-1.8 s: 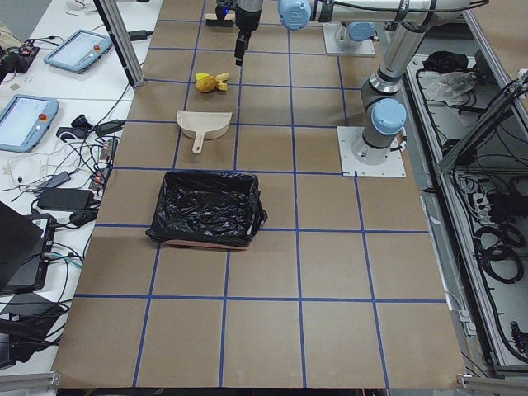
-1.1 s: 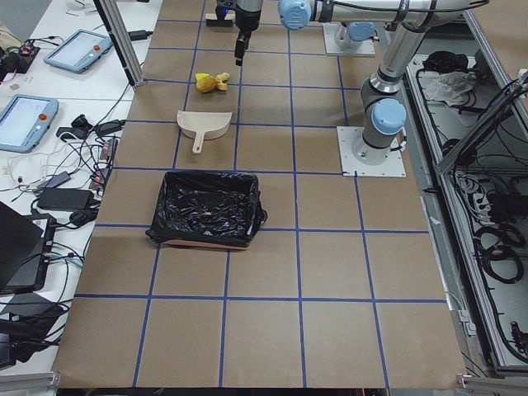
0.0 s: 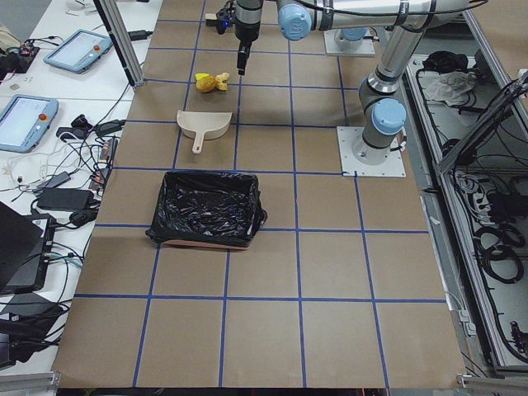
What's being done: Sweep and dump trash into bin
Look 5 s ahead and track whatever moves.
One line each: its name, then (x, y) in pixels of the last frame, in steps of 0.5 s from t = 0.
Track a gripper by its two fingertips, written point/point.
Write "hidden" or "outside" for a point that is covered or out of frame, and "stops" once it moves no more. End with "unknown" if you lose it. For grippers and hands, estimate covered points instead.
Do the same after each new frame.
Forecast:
robot's left gripper: (241, 75)/(246, 58) (221, 95)/(237, 82) (201, 115)/(225, 109) (192, 131)/(215, 131) (189, 138)/(212, 140) (189, 142)/(211, 144) (191, 144)/(211, 144) (192, 144)/(209, 144) (196, 145)/(207, 145) stops
robot's right gripper: outside outside (250, 3)/outside (250, 11)/(248, 2) (250, 15)/(249, 6) (251, 19)/(250, 11) (249, 18)/(249, 11) stops

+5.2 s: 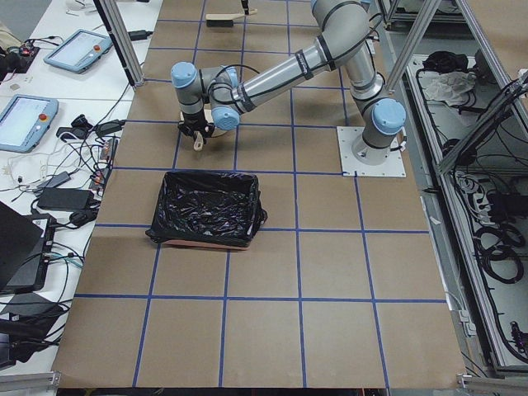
beige hand brush with black bristles: (226, 18) (226, 18) (226, 18) (226, 18) (225, 21) (221, 28) (218, 35) (216, 44) (216, 55) (217, 65) hidden
robot's right gripper: (247, 16)/(247, 14) (247, 16)/(247, 13) (247, 17)/(247, 12) (247, 19)/(248, 14) (248, 18)/(248, 16) (244, 15)/(244, 13) (239, 27)/(239, 25) (237, 47)/(238, 45) (238, 59)/(239, 57) (241, 70)/(242, 67) (241, 77)/(243, 74)

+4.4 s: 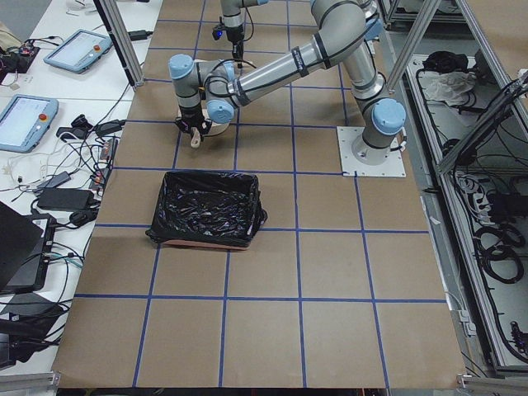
beige hand brush with black bristles: (217, 65) hidden hidden hidden hidden hidden (210, 70) (206, 43) (209, 12) (213, 10) (217, 9)
orange-yellow potato-shaped lump: hidden hidden (203, 104) (203, 107) (204, 111) (204, 111) (204, 111) (204, 111) (203, 110) (201, 109) (203, 115)
robot's right gripper: (240, 69)/(241, 66) (242, 75)/(243, 73) (238, 87)/(240, 84) (240, 99)/(241, 96) (240, 106)/(242, 104) (238, 104)/(240, 102) (235, 87)/(237, 85) (230, 45)/(232, 43) (232, 15)/(233, 12) (237, 8)/(237, 5) (241, 9)/(241, 6)

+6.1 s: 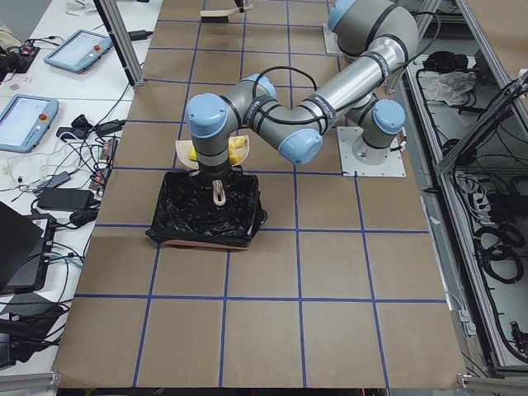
beige dustpan: (213, 158) (221, 178) (227, 192) (230, 200) (233, 207) (229, 210) (225, 213) (219, 214) (213, 211) (211, 207) (209, 202)
yellow sponge block: (197, 154) hidden hidden hidden (217, 193) (212, 196) (207, 199) (202, 201) hidden hidden hidden
orange-yellow potato-shaped lump: (223, 154) (229, 175) (232, 183) (231, 185) (231, 187) (228, 192) stops
golden croissant: (236, 149) (243, 171) (247, 184) (250, 192) (251, 200) (244, 200) (238, 200) (234, 203) (235, 208) stops
robot's left gripper: (213, 189)/(224, 187) (217, 214)/(228, 214) (217, 227)/(228, 228) (213, 229)/(224, 230) (206, 227)/(217, 228) (202, 228)/(213, 230) (194, 223)/(204, 224) (181, 218)/(192, 219) (177, 209)/(188, 211) (172, 198)/(182, 200) (168, 187)/(178, 188)
robot's right gripper: (243, 14)/(243, 11) (243, 14)/(244, 11) (244, 13)/(244, 11) (245, 14)/(245, 12) (245, 15)/(245, 13) (245, 16)/(245, 13) (244, 15)/(245, 7) (240, 5)/outside outside stops

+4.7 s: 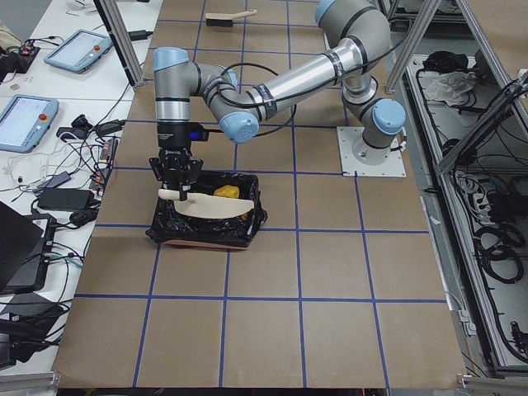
beige dustpan: (210, 205) (208, 199) (206, 193) (204, 191) (202, 185) (199, 178) (197, 168) (195, 149) (194, 130) (193, 115) (199, 118)
robot's left gripper: (168, 192)/(179, 193) (168, 184)/(178, 185) (165, 179)/(174, 181) (167, 176)/(176, 178) (172, 170)/(182, 172) (172, 164)/(181, 166) (161, 150)/(170, 154) (167, 143)/(177, 148) (179, 140)/(189, 142) (185, 133)/(193, 134) (190, 137)/(198, 137)

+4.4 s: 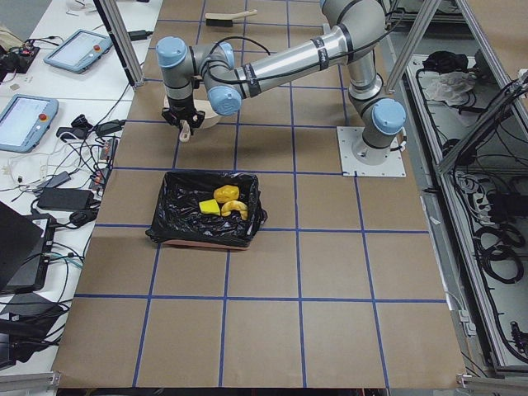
beige dustpan: (192, 115) (198, 117) (203, 120) (204, 120) stops
robot's left gripper: (184, 133)/(193, 134) (189, 137)/(197, 137) (192, 137)/(200, 137) (195, 138)/(203, 138) (192, 137)/(204, 137) (184, 124)/(202, 125) (184, 101)/(204, 101) (199, 85)/(218, 77) (215, 76)/(228, 60) (232, 71)/(237, 54) (242, 67)/(243, 49)

